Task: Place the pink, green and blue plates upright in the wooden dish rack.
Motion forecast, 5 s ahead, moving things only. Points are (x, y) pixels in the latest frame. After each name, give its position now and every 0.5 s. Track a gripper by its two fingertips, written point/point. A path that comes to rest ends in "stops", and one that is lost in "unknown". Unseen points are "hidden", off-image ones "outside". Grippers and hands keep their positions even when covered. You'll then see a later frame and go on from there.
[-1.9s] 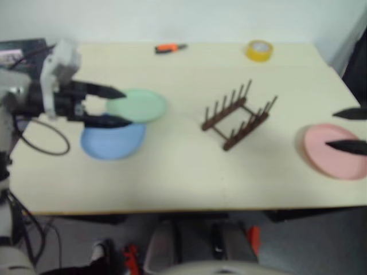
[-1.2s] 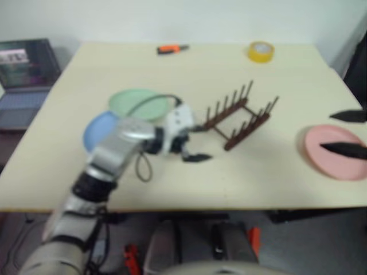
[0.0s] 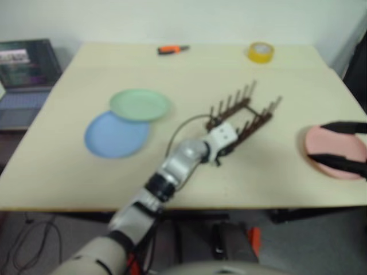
brown wooden dish rack: (241, 118) (255, 120) (258, 124) (258, 124) (257, 123) (256, 123) (253, 123) (249, 118) (246, 112) (246, 109) (247, 109)
pink plate: (338, 152) (338, 152) (338, 152) (338, 152) (338, 152) (336, 151) (333, 150) (329, 148) stops
green plate: (140, 105) (140, 105) (140, 105) (140, 105) (140, 105) (139, 105) (138, 106) (134, 107) stops
blue plate: (117, 134) (117, 134) (117, 134) (117, 134) (117, 134) (117, 134) (116, 135) (111, 136) stops
left gripper: (226, 136)/(233, 146) (227, 129)/(232, 139) (227, 132)/(233, 143) (209, 127)/(217, 151) (225, 136)/(232, 161) (232, 136)/(238, 158) (234, 133)/(244, 150) (232, 127)/(242, 142) (228, 118)/(239, 133) (230, 116)/(240, 132) (231, 111)/(242, 129)
right gripper: (319, 127)/(307, 155) (318, 127)/(303, 156) (311, 132)/(296, 161) (306, 149)/(292, 174) (301, 152)/(283, 171) (295, 148)/(277, 161) (286, 140)/(268, 147) (277, 132)/(260, 139) (270, 124)/(254, 131) (267, 121)/(250, 128) (269, 122)/(251, 132)

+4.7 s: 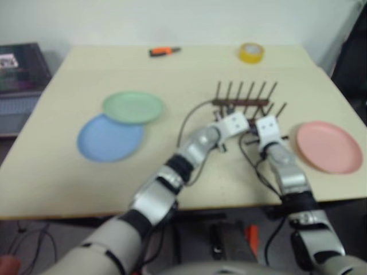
pink plate: (329, 147) (331, 148) (333, 149) (335, 151) (336, 152) (337, 152) (337, 152) (343, 137) (363, 100) (356, 61) (339, 38)
left gripper: (231, 116)/(241, 132) (231, 108)/(243, 127) (231, 100)/(244, 122) (244, 103)/(258, 128) (251, 113)/(263, 139) (252, 114)/(263, 141) (251, 114)/(262, 140) (248, 111)/(260, 137) (246, 103)/(260, 129) (245, 96)/(258, 123) (237, 93)/(250, 120)
right gripper: (267, 120)/(250, 127) (271, 123)/(252, 135) (275, 125)/(254, 143) (298, 133)/(276, 149) (318, 148)/(297, 164) (318, 154)/(302, 166) (314, 156)/(305, 163) (322, 145)/(318, 148) (350, 113)/(344, 117) (358, 71)/(356, 74) (346, 30)/(347, 33)

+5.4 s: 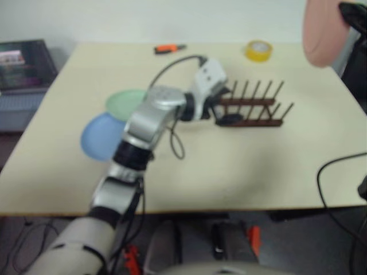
pink plate: (326, 26) (313, 33) (313, 42) (309, 51) (306, 58) (305, 61) (303, 61) (302, 63) (300, 66) (297, 70) (292, 83)
left gripper: (232, 91)/(244, 118) (231, 92)/(243, 119) (231, 95)/(243, 122) (232, 96)/(243, 123) (232, 96)/(244, 123) (233, 97)/(245, 123) stops
right gripper: (338, 5)/(342, 8) (329, 11)/(333, 11) (328, 25)/(332, 25) (323, 35)/(327, 35) (320, 41)/(324, 41) (317, 43)/(321, 43) (316, 44)/(320, 44) (314, 45)/(318, 45) (311, 49)/(315, 49) (307, 55)/(312, 55) (304, 55)/(312, 57)

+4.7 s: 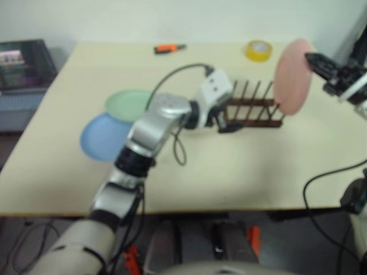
pink plate: (294, 77) (291, 86) (290, 90) (291, 90) (290, 89) (288, 87) stops
green plate: (137, 106) (137, 106) (137, 106) (137, 106) (137, 106) (136, 105) (136, 105) (138, 106) (141, 109) (142, 107) (147, 94)
left gripper: (233, 99)/(244, 125) (233, 99)/(243, 125) (206, 87)/(220, 110) (163, 67)/(182, 85) (126, 56)/(147, 69) (116, 74)/(135, 83) (113, 92)/(129, 97) (113, 100)/(125, 103) (114, 101)/(120, 102) (114, 97)/(119, 97) (119, 79)/(124, 77)
right gripper: (304, 54)/(312, 56) (304, 56)/(312, 58) (295, 56)/(299, 59) (282, 56)/(277, 59) (266, 70)/(252, 74) (253, 100)/(234, 107) (253, 105)/(232, 113) (254, 107)/(232, 116) (254, 107)/(233, 116) (253, 106)/(231, 116) (249, 100)/(227, 111)

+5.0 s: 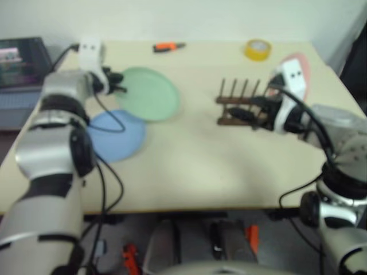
pink plate: (288, 87) (286, 86) (284, 85) (284, 85) (284, 85) (285, 86) (285, 86) (280, 85) stops
green plate: (147, 94) (170, 85) (194, 76) (202, 67) (211, 53) (251, 25) (289, 16) (267, 40) (259, 51) (264, 54) (262, 60)
left gripper: (119, 79)/(124, 77) (147, 64)/(151, 62) (174, 49)/(177, 46) (168, 47)/(174, 47) (161, 42)/(170, 44) (163, 53)/(171, 61) (193, 92)/(196, 109) (204, 106)/(206, 124) (202, 108)/(204, 126) stops
right gripper: (249, 100)/(227, 111) (231, 99)/(214, 109) (213, 97)/(202, 108) (210, 90)/(204, 95) (211, 78)/(206, 82) (251, 39)/(249, 41) (300, 1)/(304, 0) (280, 10)/(283, 9) (268, 27)/(272, 26) (273, 31)/(277, 30) (270, 38)/(273, 37)

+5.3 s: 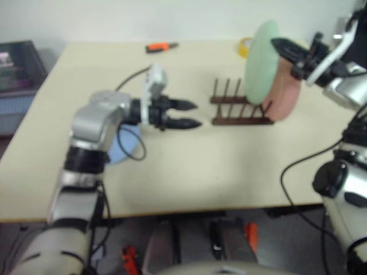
green plate: (263, 62) (261, 65) (260, 71) (260, 77) (255, 84) (252, 84) (259, 85) (256, 85) (258, 86) (259, 87) (256, 85)
blue plate: (107, 139) (107, 139) (107, 139) (107, 139) (107, 139) (104, 139) (110, 136) (106, 137) (109, 136) (130, 100) (154, 73)
left gripper: (198, 107)/(202, 124) (198, 106)/(203, 123) (197, 107)/(202, 124) (196, 107)/(201, 124) (196, 107)/(201, 124) (149, 79)/(158, 96) (85, 93)/(103, 99) (77, 120)/(91, 120) (86, 135)/(93, 132) (100, 92)/(103, 90) (127, 57)/(130, 55)
right gripper: (271, 41)/(275, 40) (268, 44)/(272, 43) (267, 46)/(273, 46) (269, 42)/(279, 44) (265, 49)/(275, 50) (263, 26)/(277, 15) (202, 100)/(211, 84) (201, 111)/(209, 94) (200, 112)/(208, 95) (193, 112)/(200, 95) (163, 110)/(164, 96)

